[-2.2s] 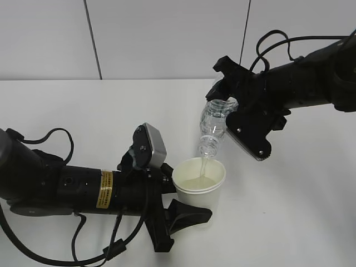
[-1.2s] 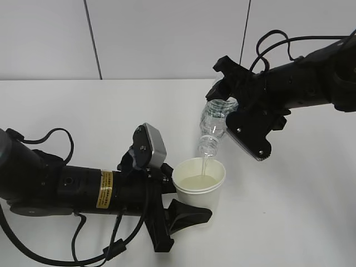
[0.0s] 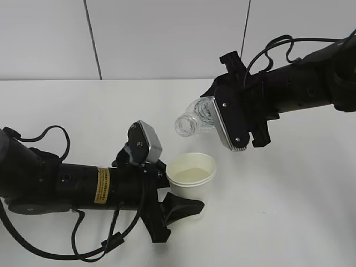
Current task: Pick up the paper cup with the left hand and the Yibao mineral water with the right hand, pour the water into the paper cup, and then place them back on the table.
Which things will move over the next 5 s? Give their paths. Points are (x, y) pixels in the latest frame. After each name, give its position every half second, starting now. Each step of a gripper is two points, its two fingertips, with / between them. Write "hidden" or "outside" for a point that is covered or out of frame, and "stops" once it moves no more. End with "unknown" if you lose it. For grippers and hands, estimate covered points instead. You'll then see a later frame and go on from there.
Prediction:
white paper cup: (191, 185) (156, 156) (140, 131) (131, 116) (127, 116) (127, 129) (131, 138) (137, 144) stops
clear water bottle with green label: (209, 113) (198, 78) (198, 87) (241, 104) (244, 107) (243, 117) (238, 129) (233, 137) stops
robot's left gripper: (188, 184)/(198, 204) (156, 157)/(166, 172) (140, 131)/(152, 144) (131, 120)/(146, 132) (126, 121)/(141, 132) (125, 135)/(140, 145) (133, 142)/(147, 153) (136, 144)/(151, 157) (133, 143)/(151, 156) (130, 141)/(148, 155) (123, 145)/(142, 159)
robot's right gripper: (216, 120)/(208, 98) (202, 96)/(211, 76) (190, 99)/(204, 88) (228, 117)/(243, 109) (229, 119)/(244, 113) (230, 124)/(246, 117) (225, 145)/(240, 136) (220, 152)/(233, 141) (217, 155)/(238, 139) (221, 155)/(243, 139) (227, 160)/(247, 142)

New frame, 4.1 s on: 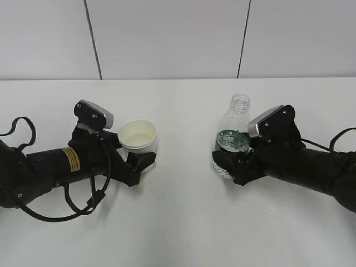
robot's left gripper: (133, 143)/(151, 156) (128, 142)/(147, 155) (121, 146)/(139, 160) (108, 151)/(127, 165) (95, 140)/(116, 154) (91, 125)/(113, 138) (85, 103)/(108, 117) (108, 140)/(125, 156) (76, 116)/(97, 133) (65, 110)/(86, 120) (80, 71)/(99, 78)
robot's right gripper: (217, 156)/(238, 140) (223, 159)/(244, 141) (229, 160)/(249, 142) (235, 164)/(255, 144) (243, 166)/(262, 146) (249, 158)/(270, 141) (259, 121)/(284, 105) (261, 114)/(287, 97) (267, 101)/(294, 83) (269, 97)/(296, 80) (267, 99)/(293, 82)

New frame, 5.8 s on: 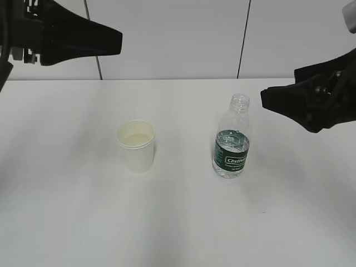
robot's left gripper: (105, 34)/(116, 39) outside/(97, 3) outside/(95, 1) outside/(96, 1) outside/(97, 2) stops
robot's right gripper: (266, 99)/(293, 82) (266, 99)/(293, 82) (269, 89)/(295, 71) (269, 93)/(291, 73) (292, 95)/(323, 79) (327, 116)/outside (353, 146)/outside outside outside outside outside

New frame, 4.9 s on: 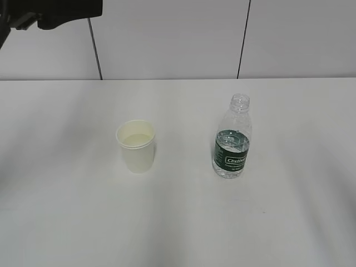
robot's left gripper: outside/(97, 3) outside/(97, 3) (80, 1)/(98, 5) outside outside outside/(26, 13) outside outside stops

